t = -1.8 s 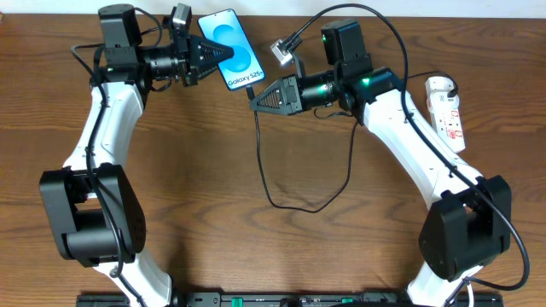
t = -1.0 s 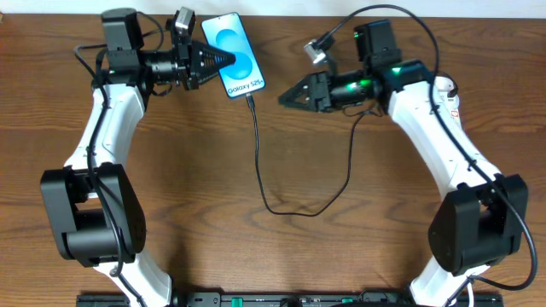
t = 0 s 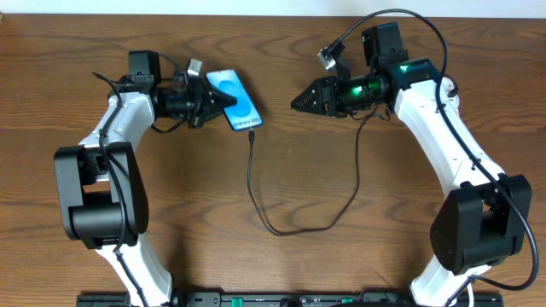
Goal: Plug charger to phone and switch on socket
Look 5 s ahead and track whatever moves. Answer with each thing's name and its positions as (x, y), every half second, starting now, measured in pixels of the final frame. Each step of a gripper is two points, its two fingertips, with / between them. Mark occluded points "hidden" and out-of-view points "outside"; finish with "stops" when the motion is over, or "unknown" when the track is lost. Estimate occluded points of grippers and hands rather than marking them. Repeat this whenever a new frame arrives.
blue-screen smartphone: (235, 100) (232, 106) (232, 107) (232, 107) (232, 107) (232, 107) (230, 100) (222, 87) (214, 73) (220, 61) (226, 49)
robot's left gripper: (235, 102)/(235, 101) (232, 107)/(233, 107) (232, 109)/(233, 108) (232, 109)/(233, 108) (232, 109)/(233, 108) (232, 109)/(233, 108) (227, 96)/(228, 96) (218, 88)/(218, 88) (215, 75)/(215, 74) (230, 47)/(230, 46) (228, 46)/(228, 46)
robot's right gripper: (293, 105)/(304, 107) (290, 111)/(303, 113) (258, 135)/(275, 134) (251, 151)/(268, 152) (244, 154)/(260, 154) (243, 157)/(243, 157) (245, 152)/(245, 152) (243, 149)/(243, 149) (252, 144)/(252, 144) (249, 131)/(249, 131) (259, 127)/(259, 127)

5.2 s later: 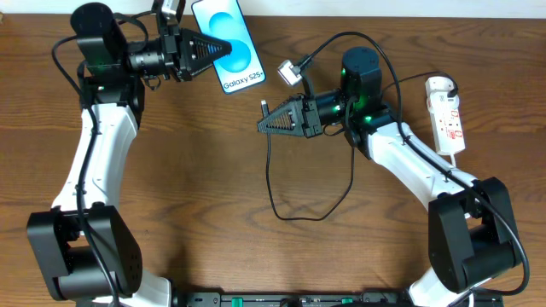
blue-screen smartphone: (229, 44) (237, 47) (248, 50) (251, 51) (251, 50) (251, 49) (252, 49) (253, 49) (255, 47) (256, 47) (252, 52)
robot's left gripper: (229, 47)/(229, 46) (239, 51)/(239, 50) (252, 55)/(251, 54) (252, 55)/(252, 54) (252, 54)/(252, 53) (252, 54)/(252, 53) (252, 54)/(252, 53) (253, 54)/(253, 53) (256, 53)/(256, 52) (257, 53)/(257, 52) (252, 55)/(252, 55)
robot's right gripper: (259, 126)/(259, 126) (259, 122)/(259, 122) (260, 123)/(260, 123) (260, 122)/(260, 122) (264, 118)/(264, 118) (265, 118)/(265, 118) (266, 117)/(266, 117) (266, 116)/(266, 116) (270, 113)/(270, 113) (271, 113)/(271, 113) (273, 117)/(270, 115)

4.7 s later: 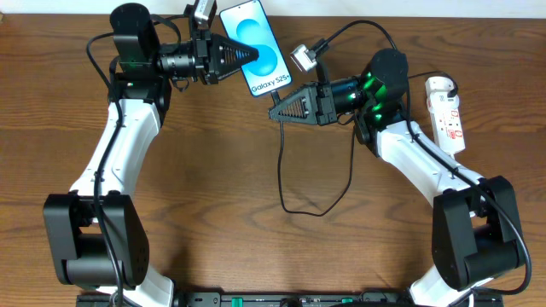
blue-screen smartphone: (256, 48) (250, 55) (244, 62) (233, 77) (235, 99) (235, 111) (233, 120) (231, 124) (227, 125) (224, 126) (222, 127)
black charging cable: (352, 159) (351, 162) (350, 164) (350, 166) (358, 171) (364, 174) stops
robot's left gripper: (257, 54)/(257, 53) (245, 53)/(245, 52) (245, 66)/(245, 66) (232, 81)/(232, 81) (236, 101)/(236, 100) (237, 115)/(237, 114) (233, 127)/(233, 126) (230, 129)/(232, 125) (227, 129)/(234, 117) (215, 134)/(228, 119) (201, 136)/(219, 120)
robot's right gripper: (271, 114)/(271, 114) (274, 119)/(269, 115) (276, 114)/(274, 113) (275, 113)/(279, 115) (277, 117)/(284, 120) (278, 119)/(286, 123) stops

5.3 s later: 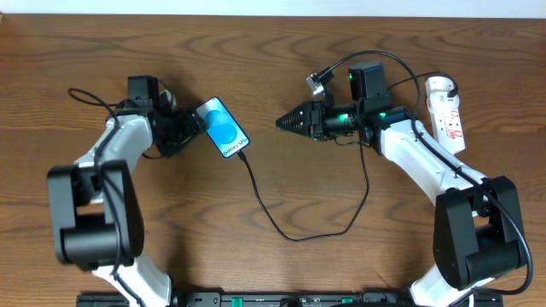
robot's left gripper: (184, 142)/(205, 126) (153, 115)/(182, 99) (153, 120)/(182, 104) (157, 124)/(186, 108) stops
robot's right gripper: (278, 124)/(287, 128) (299, 139)/(300, 139) (375, 109)/(375, 109) (459, 119)/(459, 119) (461, 125)/(461, 125) (459, 120)/(459, 120) (462, 114)/(462, 114) (459, 109)/(459, 109) (457, 110)/(457, 110) stops

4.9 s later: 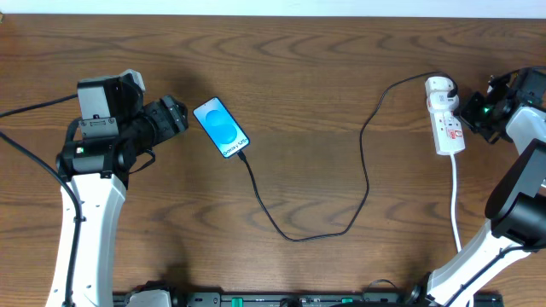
robot's left gripper: (155, 124)/(185, 109) (155, 124)/(185, 109) (155, 124)/(185, 109) (155, 124)/(185, 109) (155, 124)/(185, 109) (155, 124)/(185, 109) (155, 124)/(185, 109) (155, 124)/(185, 109) (155, 124)/(185, 109) (159, 122)/(191, 106) (155, 95)/(192, 77)
robot's right gripper: (456, 111)/(456, 111) (454, 112)/(454, 112) (456, 109)/(456, 109) (457, 109)/(457, 109) (457, 110)/(457, 110) (457, 110)/(457, 110) (455, 110)/(455, 110) (453, 112)/(453, 112) (454, 115)/(454, 115) (480, 99)/(480, 99) (420, 102)/(433, 103)

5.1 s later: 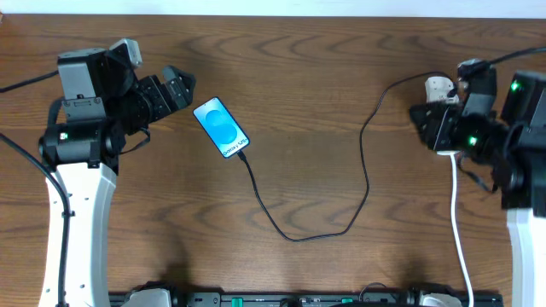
robot's left gripper: (156, 97)/(192, 80) (158, 100)/(193, 81) (158, 100)/(193, 80) (158, 100)/(193, 80) (158, 100)/(193, 80) (158, 100)/(193, 80) (158, 100)/(193, 80) (158, 100)/(193, 80) (151, 102)/(187, 82) (110, 114)/(158, 100) (128, 146)/(177, 146)
robot's right gripper: (411, 110)/(428, 111) (401, 149)/(449, 144) (408, 170)/(459, 170) (424, 145)/(481, 144) (406, 163)/(458, 160) (391, 173)/(437, 169) (388, 176)/(434, 171) stops

